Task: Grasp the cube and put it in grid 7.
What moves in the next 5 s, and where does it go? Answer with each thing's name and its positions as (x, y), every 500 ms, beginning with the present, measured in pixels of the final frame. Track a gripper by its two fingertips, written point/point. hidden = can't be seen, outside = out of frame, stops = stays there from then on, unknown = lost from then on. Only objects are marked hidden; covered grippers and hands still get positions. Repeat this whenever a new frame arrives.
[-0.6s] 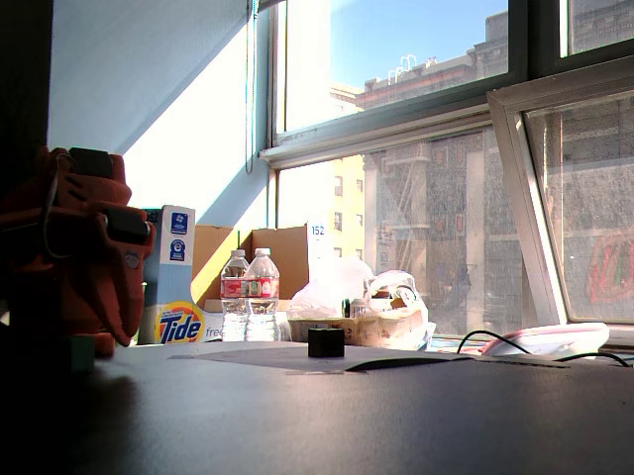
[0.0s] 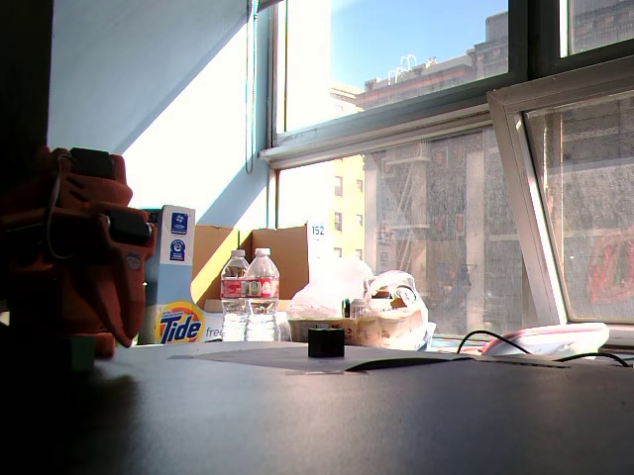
green cube: (68, 353) (68, 353) (68, 353) (68, 353) (68, 353) (68, 353) (68, 353) (65, 354) (60, 355) (108, 294) (261, 244)
red robot gripper: (128, 346)/(133, 337) (127, 346)/(132, 337) (126, 346)/(131, 337) (93, 337)/(117, 325) (61, 328)/(104, 312) (55, 335)/(103, 321) (57, 325)/(110, 317) (51, 328)/(104, 325) (44, 353)/(90, 353) (89, 300)/(132, 299) (247, 257)/(277, 249)

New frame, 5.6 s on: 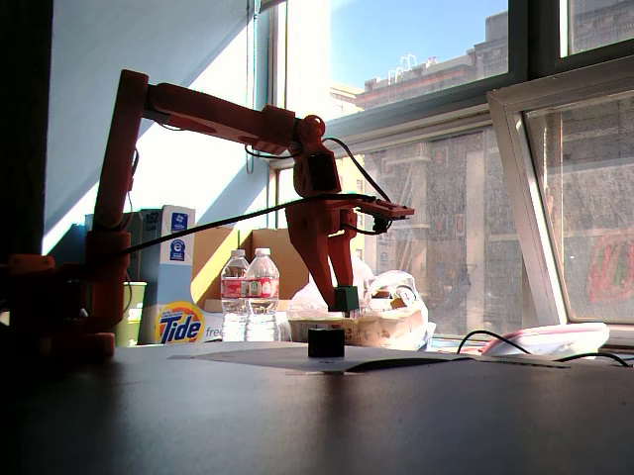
green cube: (345, 299) (347, 331) (337, 337) (325, 338) stops
red robot gripper: (334, 310)/(351, 302) (334, 339)/(352, 332) (321, 341)/(339, 336) (317, 322)/(339, 319) (298, 229)/(321, 219) (208, 214)/(214, 206) (154, 293)/(158, 285) (157, 336)/(160, 329) (157, 333)/(160, 324) (157, 329)/(160, 320) (157, 326)/(160, 317)

